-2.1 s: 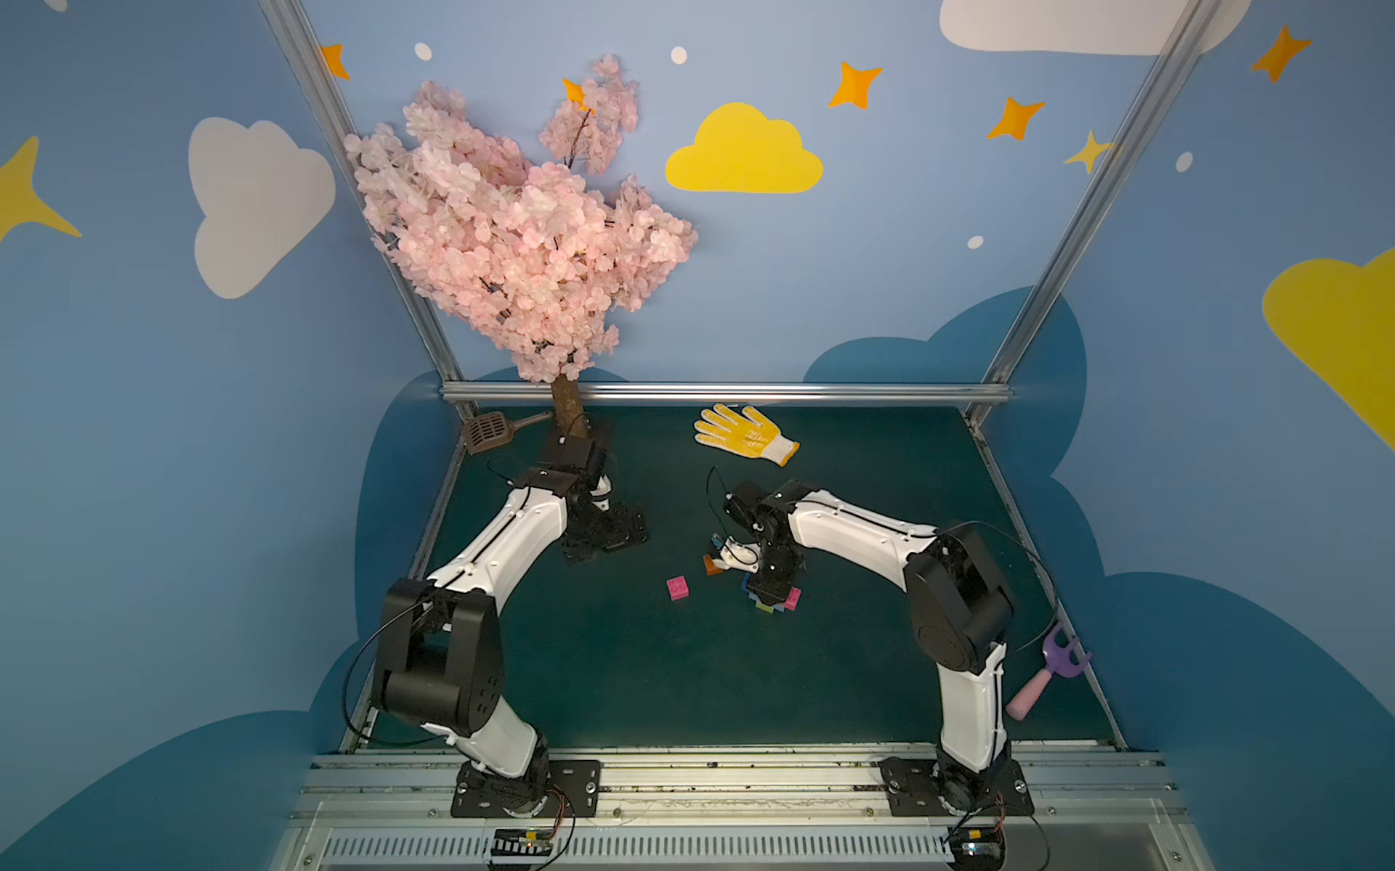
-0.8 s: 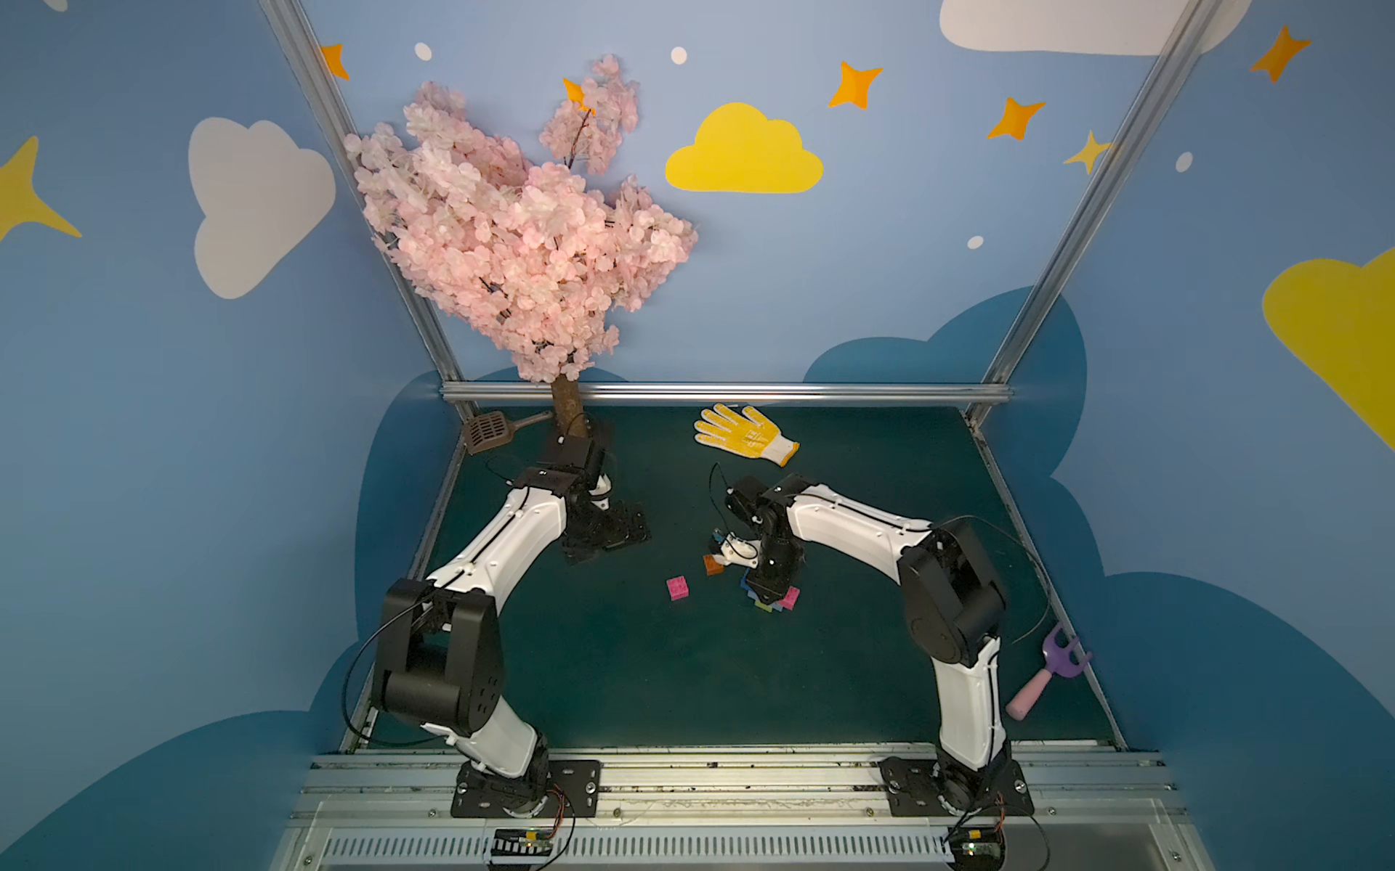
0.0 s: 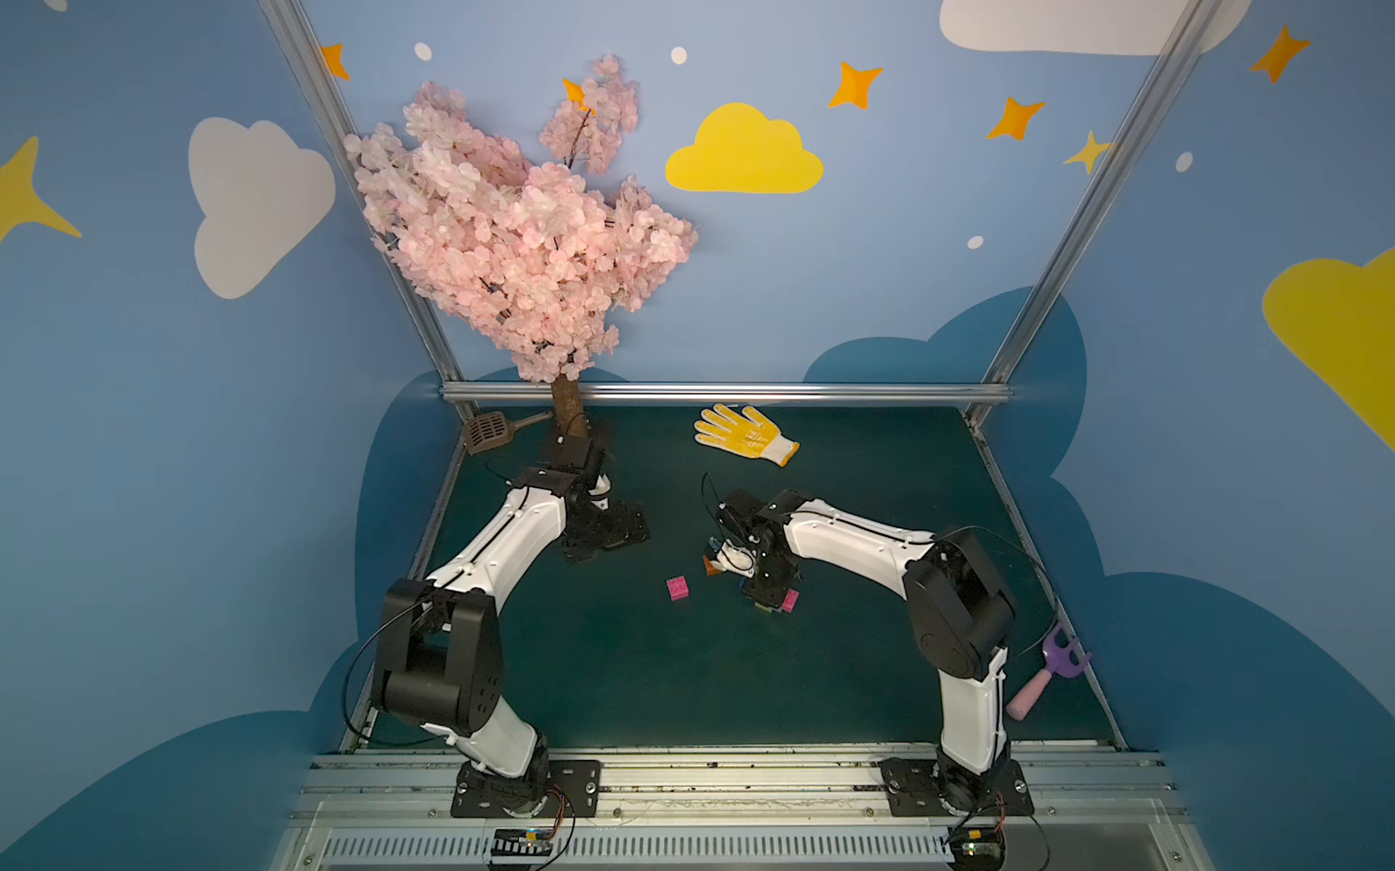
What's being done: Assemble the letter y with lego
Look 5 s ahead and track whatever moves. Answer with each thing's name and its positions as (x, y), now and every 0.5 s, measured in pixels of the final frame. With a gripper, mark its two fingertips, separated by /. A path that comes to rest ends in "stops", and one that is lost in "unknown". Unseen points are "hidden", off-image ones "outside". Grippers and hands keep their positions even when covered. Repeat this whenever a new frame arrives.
multicolored lego assembly: (772, 594) (772, 594) (772, 594) (780, 586) (798, 568) (809, 566) stops
orange lego brick: (713, 564) (713, 564) (713, 564) (713, 564) (713, 564) (713, 564) (714, 566) (717, 570) (730, 616) stops
left gripper: (604, 547)/(639, 536) (604, 547)/(639, 536) (608, 549)/(643, 538) (629, 552)/(665, 543) (670, 552)/(707, 546) (688, 558)/(725, 554) (700, 567)/(726, 562) (705, 570)/(728, 567) (719, 614)/(741, 616) (715, 623)/(737, 625) (711, 625)/(750, 625)
right gripper: (765, 605)/(774, 590) (765, 603)/(774, 588) (765, 603)/(774, 586) (775, 592)/(785, 576) (797, 570)/(811, 555) (807, 569)/(820, 555) stops

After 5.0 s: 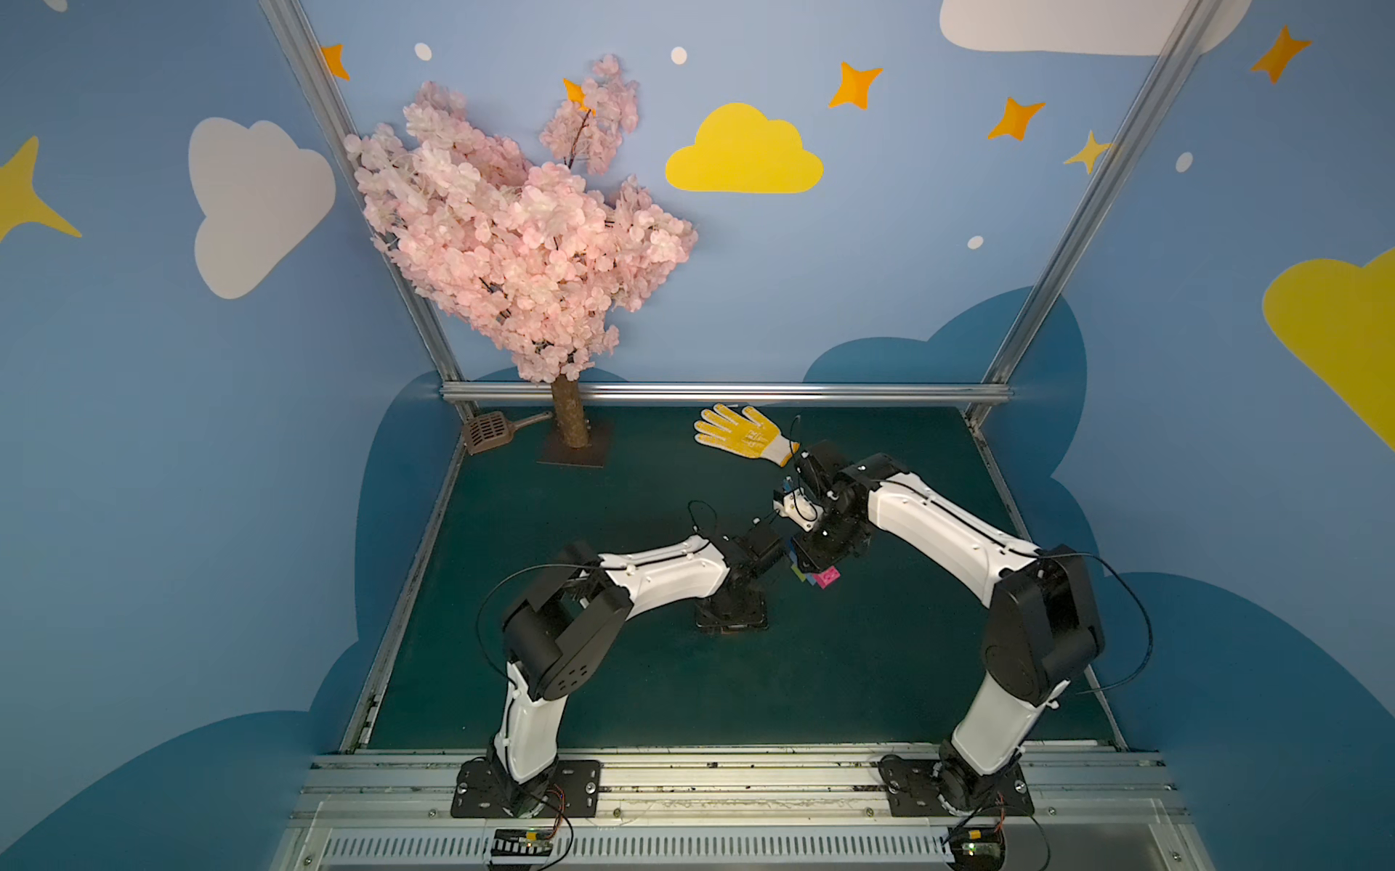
multicolored lego assembly: (811, 568) (798, 581) (799, 583) (800, 584) (799, 583) (799, 582) (798, 582) (798, 581) (798, 581) (793, 581) (775, 592)
left gripper: (711, 625)/(750, 625) (684, 592)/(724, 586) (661, 598)/(700, 589) (652, 601)/(690, 590) (651, 601)/(690, 590) (649, 601)/(692, 589) (648, 601)/(694, 588) (647, 601)/(695, 588) (647, 601)/(695, 588) (640, 595)/(687, 582) (622, 586)/(667, 571)
right gripper: (809, 571)/(822, 557) (793, 586)/(806, 571) (795, 587)/(808, 572) (796, 589)/(809, 574) (795, 590)/(808, 575) (794, 590)/(807, 575) (794, 590)/(807, 575) (792, 590)/(805, 575) (791, 590)/(804, 575) (788, 590)/(800, 575) (772, 601)/(779, 585)

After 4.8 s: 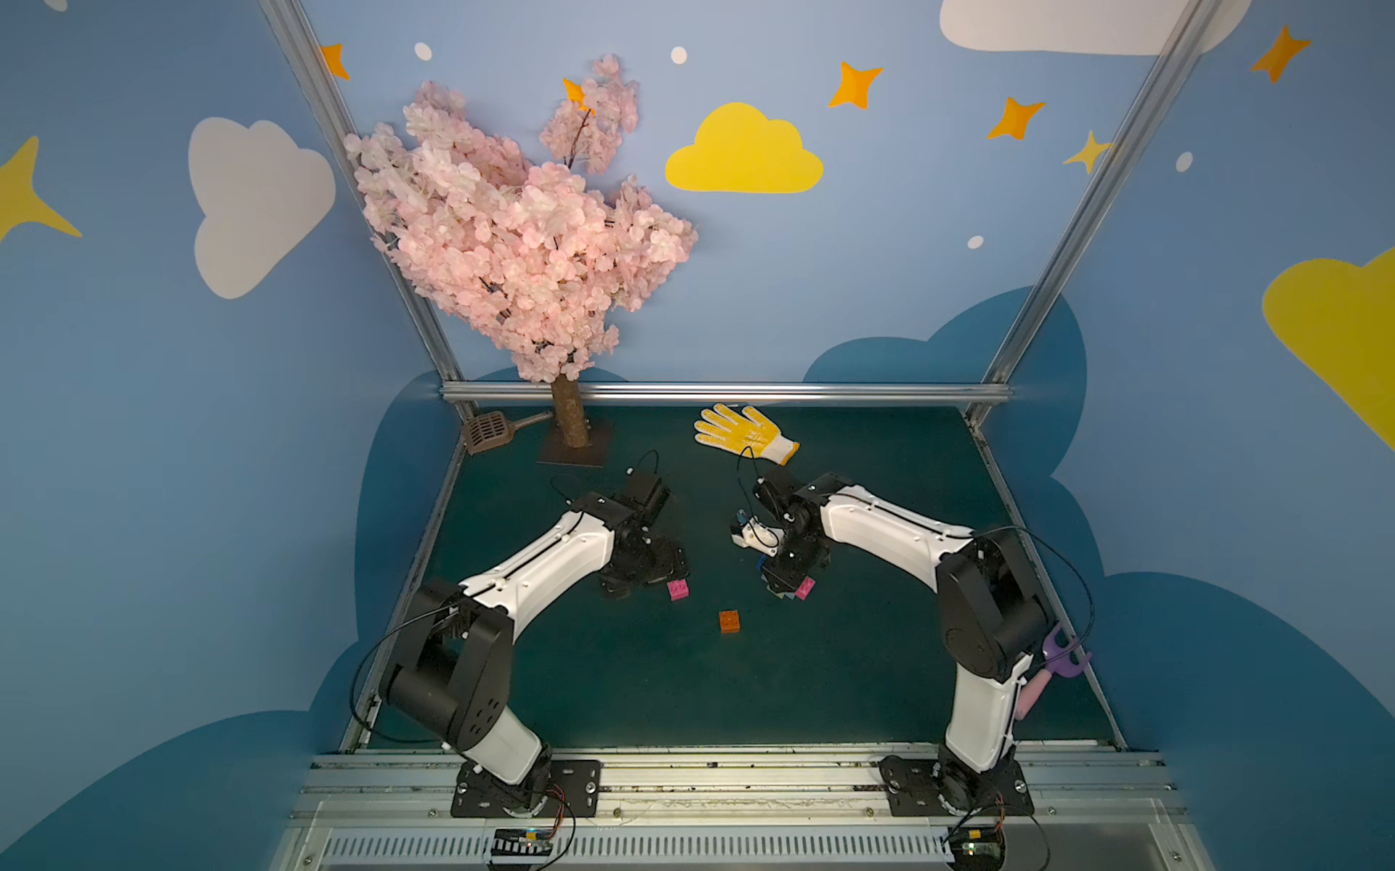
multicolored lego assembly: (787, 581) (756, 608) (751, 609) (746, 611) stops
left gripper: (630, 586)/(676, 573) (610, 586)/(654, 568) (598, 590)/(640, 570) stops
right gripper: (782, 590)/(793, 575) (756, 618)/(758, 601) (751, 620)/(753, 603) (746, 622)/(747, 605) stops

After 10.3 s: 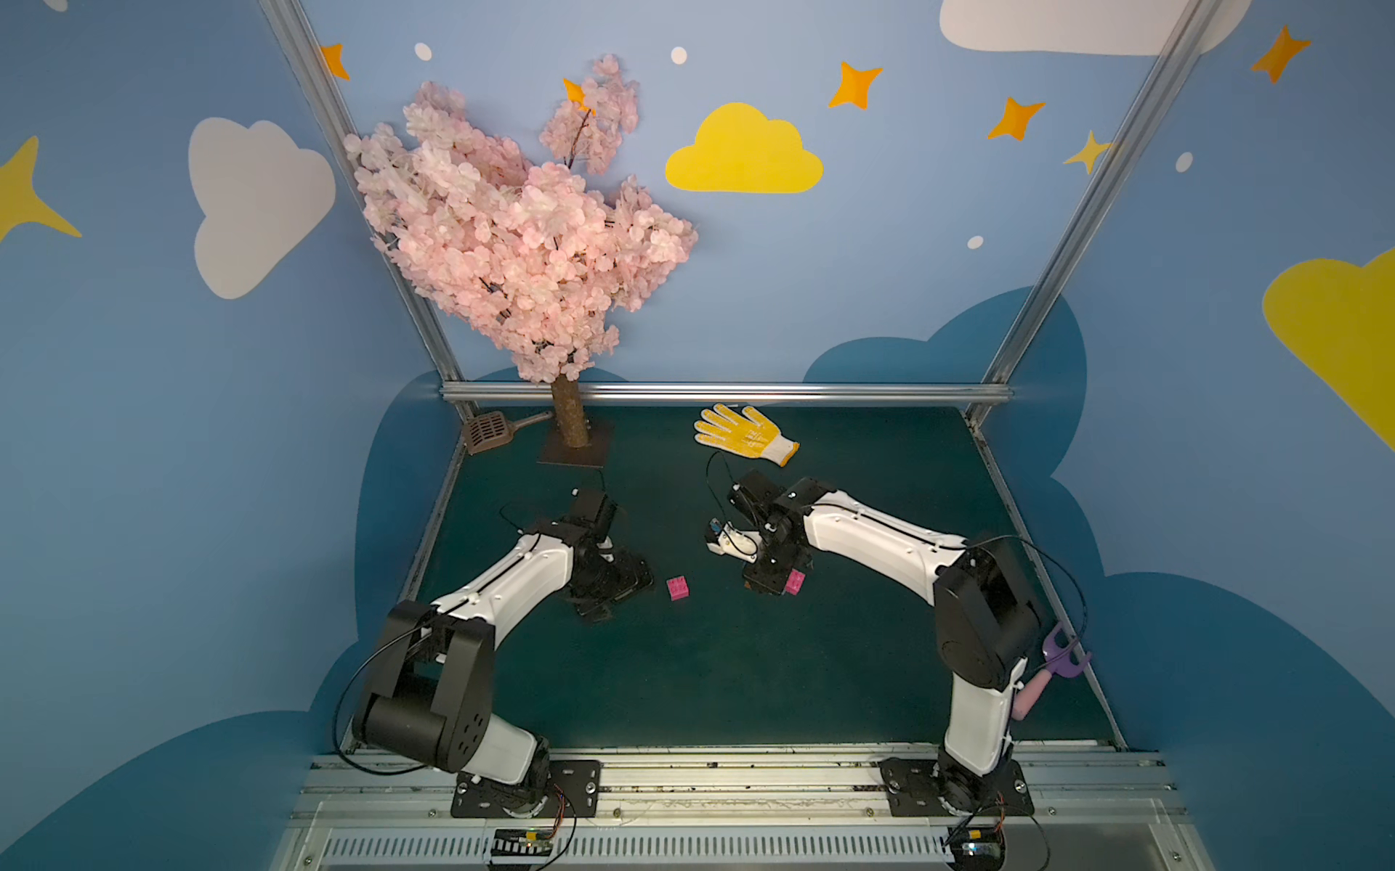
multicolored lego assembly: (774, 575) (787, 581) (787, 581) (796, 575) (810, 565) (805, 569) (799, 574) (767, 594) (750, 602) (744, 606) (740, 609)
pink lego brick: (678, 588) (678, 588) (678, 589) (692, 605) (713, 628) stops
left gripper: (604, 603)/(643, 581) (650, 588)/(693, 575) (662, 589)/(690, 584) (679, 604)/(703, 601) (700, 626)/(724, 623) (670, 606)/(701, 599) (637, 582)/(669, 570) (586, 581)/(618, 564) stops
right gripper: (765, 586)/(774, 568) (778, 594)/(789, 577) (778, 594)/(789, 576) (787, 587)/(800, 570) (801, 576)/(816, 560) (796, 580)/(810, 563) (790, 585)/(801, 568) (761, 607)/(764, 587) (746, 617)/(746, 598) (740, 621)/(740, 602) (736, 624)/(736, 605)

